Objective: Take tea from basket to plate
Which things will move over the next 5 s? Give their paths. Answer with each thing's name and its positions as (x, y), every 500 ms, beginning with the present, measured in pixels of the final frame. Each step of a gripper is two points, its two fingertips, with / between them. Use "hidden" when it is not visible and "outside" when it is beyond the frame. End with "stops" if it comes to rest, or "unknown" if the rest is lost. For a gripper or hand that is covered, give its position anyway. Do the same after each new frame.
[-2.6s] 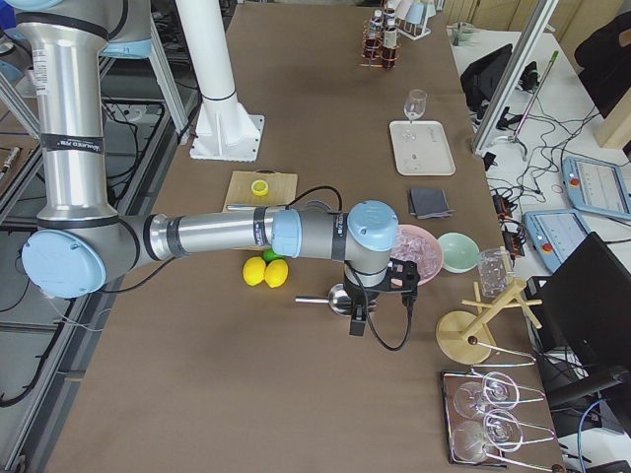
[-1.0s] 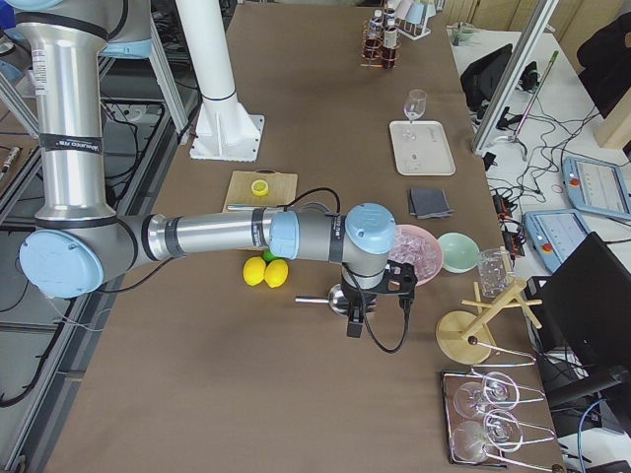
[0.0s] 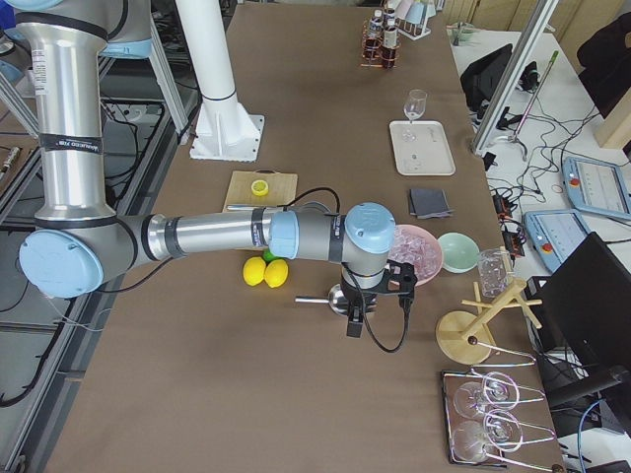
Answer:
tea bottle with white cap: (389, 45) (391, 44) (392, 43) (393, 48) (394, 55) (391, 62) (388, 68) (383, 77) (369, 97) (355, 115) (338, 123)
copper wire basket: (380, 45) (380, 43) (380, 41) (381, 46) (380, 52) (376, 59) (372, 66) (366, 75) (352, 93) (338, 108) (324, 115)
tea bottle with white cap: (373, 35) (373, 33) (374, 31) (374, 36) (373, 43) (368, 50) (362, 57) (356, 66) (342, 85) (328, 101) (314, 106)
tea bottle with white cap: (387, 29) (387, 26) (387, 23) (388, 28) (389, 34) (385, 40) (381, 45) (375, 52) (363, 71) (350, 87) (338, 94)
robot's left gripper: outside outside outside outside outside (392, 0)/(387, 1) (386, 4)/(381, 6) (373, 14)/(368, 15) (359, 32)/(354, 33) (343, 54)/(337, 55) (333, 66)/(327, 67)
robot's right gripper: (357, 296)/(353, 331) (356, 296)/(353, 332) (356, 296)/(353, 332) (356, 295)/(353, 331) (364, 281)/(364, 317) (378, 252)/(386, 285) (388, 223)/(399, 253) (400, 201)/(413, 229) (395, 179)/(411, 202) (398, 160)/(416, 180) (385, 139)/(405, 157)

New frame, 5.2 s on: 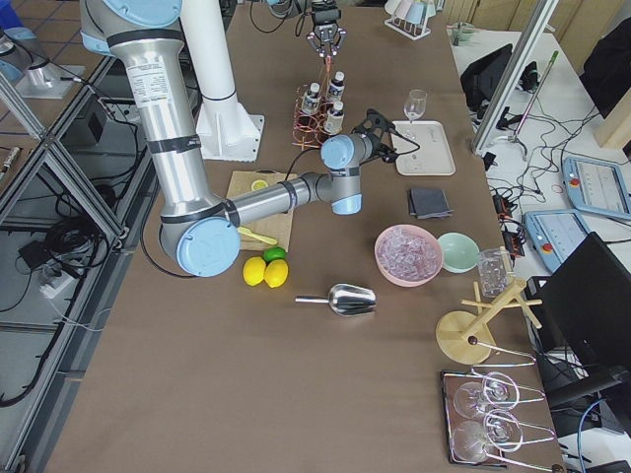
robot's right gripper: (374, 135)/(395, 151) (360, 119)/(382, 133) (352, 108)/(375, 119) (345, 98)/(363, 108) (334, 95)/(351, 105) (334, 96)/(352, 107) (339, 95)/(356, 105) stops

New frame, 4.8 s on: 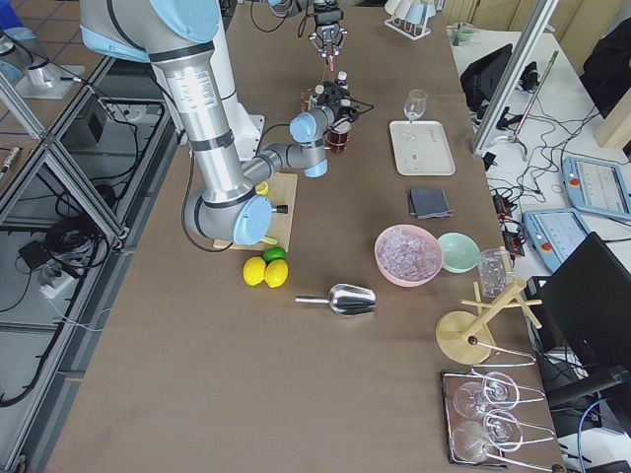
tea bottle with white cap: (339, 126) (339, 126) (340, 125) (341, 120) (347, 112) (353, 103) (364, 99) (387, 107) (409, 115) (425, 119) (435, 119)
copper wire basket: (324, 118) (324, 118) (325, 118) (325, 118) (328, 119) (330, 119) (332, 119) (332, 119) (331, 118) (338, 110) (350, 95)
tea bottle with white cap: (315, 110) (315, 110) (315, 110) (315, 110) hidden hidden hidden hidden (320, 111) (328, 103) (341, 88)
tea bottle with white cap: (338, 98) (338, 98) (338, 98) (338, 98) hidden hidden hidden hidden (342, 100) (349, 91) (362, 75)
robot's left gripper: (334, 66)/(329, 67) (334, 66)/(329, 67) (334, 66)/(328, 67) (334, 66)/(328, 66) (334, 65)/(328, 66) (334, 65)/(328, 65) (334, 65)/(328, 65) (334, 65)/(328, 65) (334, 64)/(329, 65) (343, 56)/(337, 57) (359, 39)/(353, 40)
robot's right gripper: (340, 98)/(357, 108) (340, 99)/(355, 108) (345, 100)/(354, 105) (347, 97)/(354, 101) (349, 87)/(356, 91) (358, 77)/(366, 81) (367, 65)/(375, 69) (385, 58)/(393, 63) (413, 75)/(421, 80) (450, 85)/(457, 90) (453, 86)/(460, 92)

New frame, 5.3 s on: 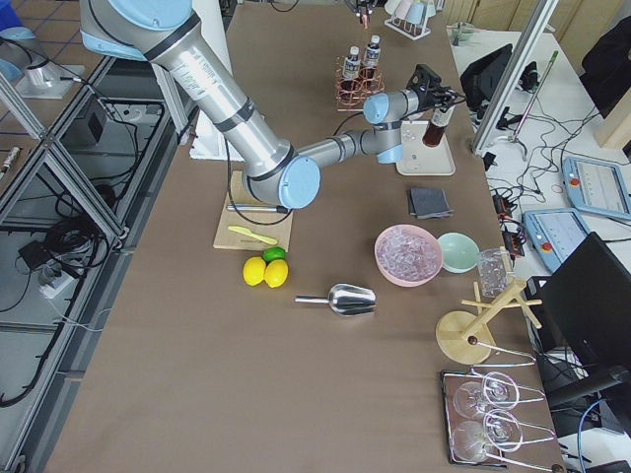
tea bottle with white cap: (438, 120) (434, 128) (430, 134) (427, 137) (424, 140) (423, 142) stops
copper wire basket: (359, 82) (368, 68) (374, 56) (374, 48) (375, 39) (373, 39) (375, 39) (377, 39) stops
tea bottle with white cap: (349, 74) (359, 59) (365, 47) (365, 39) (366, 30) (365, 30) (367, 31) (369, 31) stops
tea bottle with white cap: (370, 62) (378, 49) (383, 38) (383, 31) (383, 23) (382, 23) (383, 24) stops
robot's left gripper: (367, 25)/(362, 26) (376, 11)/(371, 12) outside outside outside outside outside outside outside outside outside
robot's right gripper: (450, 91)/(457, 96) (450, 99)/(456, 104) (440, 109)/(446, 114) (437, 112)/(443, 117) (435, 113)/(441, 118) (434, 115)/(439, 120) (433, 116)/(439, 121) (433, 117)/(438, 122) (430, 115)/(438, 123) (422, 112)/(439, 126) (424, 102)/(442, 115)

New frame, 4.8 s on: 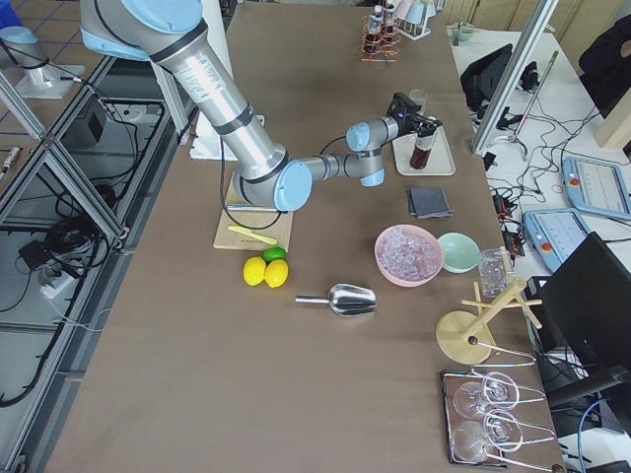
robot's right gripper: (422, 109)/(438, 123) (429, 87)/(448, 100) (422, 91)/(444, 105) (416, 154)/(437, 174) (420, 219)/(436, 246) (395, 269)/(405, 301) (366, 299)/(365, 334) (359, 305)/(356, 340) (353, 308)/(351, 343) stops

